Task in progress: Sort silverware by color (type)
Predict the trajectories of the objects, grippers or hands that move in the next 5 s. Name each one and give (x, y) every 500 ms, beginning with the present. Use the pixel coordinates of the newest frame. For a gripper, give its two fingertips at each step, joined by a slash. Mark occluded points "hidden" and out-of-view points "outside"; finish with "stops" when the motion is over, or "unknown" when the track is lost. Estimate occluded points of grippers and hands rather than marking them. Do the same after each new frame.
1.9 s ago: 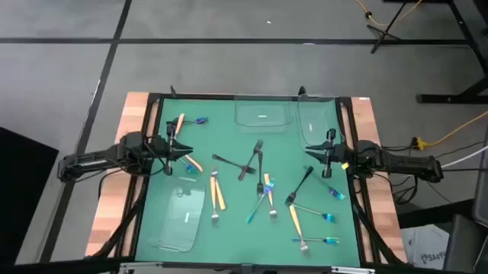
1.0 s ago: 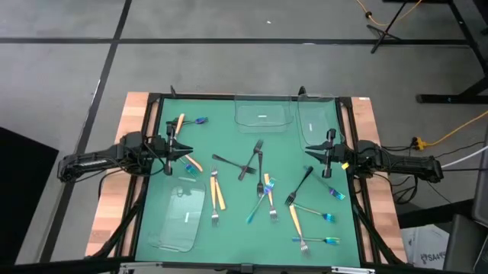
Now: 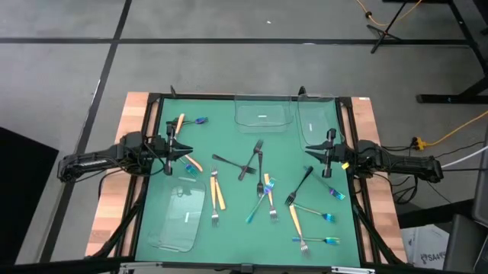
robot's right gripper: (306, 150)/(306, 148) (307, 149)/(307, 146) (313, 146)/(314, 135) (310, 148)/(310, 134) (301, 152)/(299, 139) (295, 167)/(291, 155) (303, 188)/(297, 177) (305, 191)/(299, 181) (302, 192)/(296, 183) (300, 190)/(297, 185) (298, 189)/(298, 188)

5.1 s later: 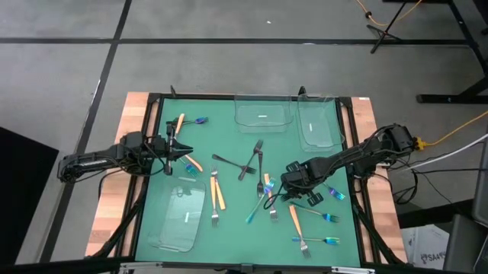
black fork: (300, 186) (299, 187) (292, 187) (283, 183) (274, 161) (267, 128) (268, 104) (267, 104) (263, 112) (263, 115) (262, 117)
robot's right gripper: (298, 189)/(298, 189) (298, 189)/(298, 189) (291, 189)/(291, 189) (281, 186)/(281, 186) (268, 165)/(268, 165) (259, 128)/(259, 128) (263, 99)/(263, 99) (261, 103)/(261, 103) (260, 115)/(260, 115) stops

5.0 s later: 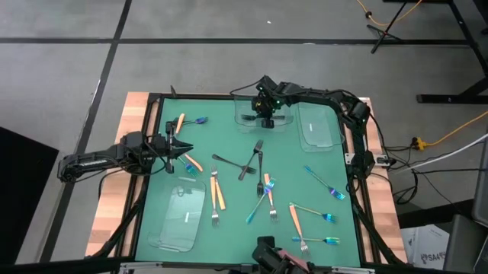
robot's left gripper: (193, 146)/(193, 148) (193, 146)/(193, 148) (188, 132)/(189, 133) (182, 121)/(183, 127) (188, 112)/(190, 117) (201, 110)/(205, 114) (190, 116)/(196, 118) (182, 119)/(188, 120) (179, 128)/(185, 130) (177, 129)/(183, 131) (176, 132)/(182, 134)
robot's right gripper: (258, 116)/(258, 113) (258, 116)/(258, 113) (260, 107)/(260, 104) (271, 121)/(271, 118) (288, 140)/(288, 137) (295, 157)/(295, 153) stops

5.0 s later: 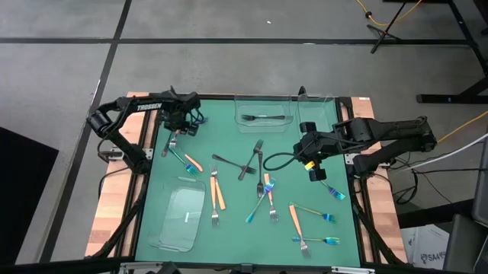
wooden-handled fork: (177, 131) (177, 131) (177, 131) (180, 128) (190, 122) (202, 119) (207, 142) (202, 176) (193, 199) (184, 209) (180, 208)
robot's left gripper: (176, 132)/(182, 134) (174, 135)/(180, 137) (176, 135)/(179, 136) (178, 135)/(180, 136) (190, 127)/(191, 127) (202, 122)/(203, 123) (211, 146)/(212, 147) (202, 185)/(203, 186) (188, 209)/(189, 210) (181, 214)/(182, 214) (174, 210)/(176, 211)
robot's right gripper: (296, 157)/(295, 153) (296, 157)/(295, 153) (296, 157)/(295, 153) (302, 157)/(302, 153) (307, 160)/(307, 157) stops

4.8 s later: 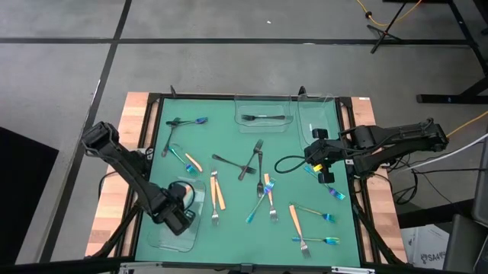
robot's left gripper: (175, 211)/(176, 212) (175, 211)/(177, 212) (175, 211)/(177, 212) (174, 211)/(179, 213) (182, 221)/(186, 224) (205, 212)/(208, 216) (233, 174)/(234, 179) (240, 155)/(241, 159) stops
robot's right gripper: (308, 161)/(307, 158) (308, 161)/(307, 158) (308, 161)/(307, 158) (308, 161)/(307, 158) (308, 161)/(307, 158) (308, 161)/(307, 158) (312, 164)/(312, 158) (318, 169)/(321, 161) (320, 177)/(323, 170) (319, 181)/(322, 174) (321, 182)/(324, 175)

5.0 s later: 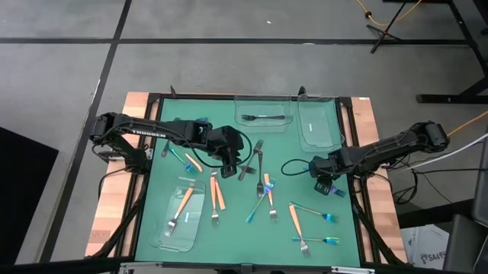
iridescent blue fork: (327, 184) (327, 184) (327, 183) (322, 183) (310, 180) (309, 147) (319, 119) (317, 123) (317, 127) stops
robot's right gripper: (321, 182)/(324, 175) (321, 182)/(324, 175) (321, 180)/(322, 178) (320, 181)/(320, 181) (306, 178)/(306, 178) (306, 144)/(306, 144) (316, 115)/(316, 115) (317, 118)/(317, 117) (318, 127)/(318, 127) stops

